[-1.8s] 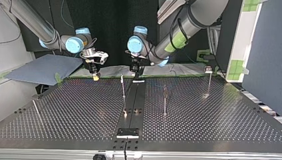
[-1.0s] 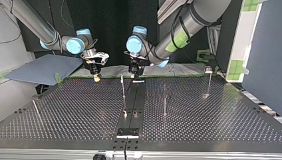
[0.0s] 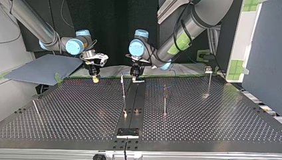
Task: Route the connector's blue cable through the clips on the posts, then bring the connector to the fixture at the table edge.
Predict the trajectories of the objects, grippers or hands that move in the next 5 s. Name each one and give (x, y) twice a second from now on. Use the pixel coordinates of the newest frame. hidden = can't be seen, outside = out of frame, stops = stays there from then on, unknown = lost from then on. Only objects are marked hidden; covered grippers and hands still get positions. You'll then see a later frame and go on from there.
robot's left gripper: (134, 79) (133, 82) (133, 83) (133, 84) (133, 84) (133, 82) (129, 77) (129, 74) (126, 71) stops

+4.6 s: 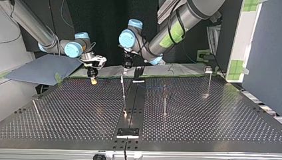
blue cable with connector: (148, 87) (148, 87) (148, 87) (148, 87) (148, 87) (147, 87) (146, 86) (143, 85) (138, 84) (133, 82) (129, 80)
robot's left gripper: (126, 71) (126, 69) (127, 65) (131, 64) (135, 63) (139, 58) (145, 50) (150, 41) (153, 37) stops
robot's right gripper: (95, 80) (95, 80) (96, 80) (96, 80) (96, 79) (95, 79) (94, 80) (83, 83) (72, 88) (54, 95) (42, 93)

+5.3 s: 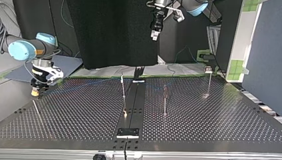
robot's right gripper: (38, 91) (31, 90) (33, 91) (31, 95) (36, 93) (40, 95) (43, 93) (39, 94) (37, 93) stops

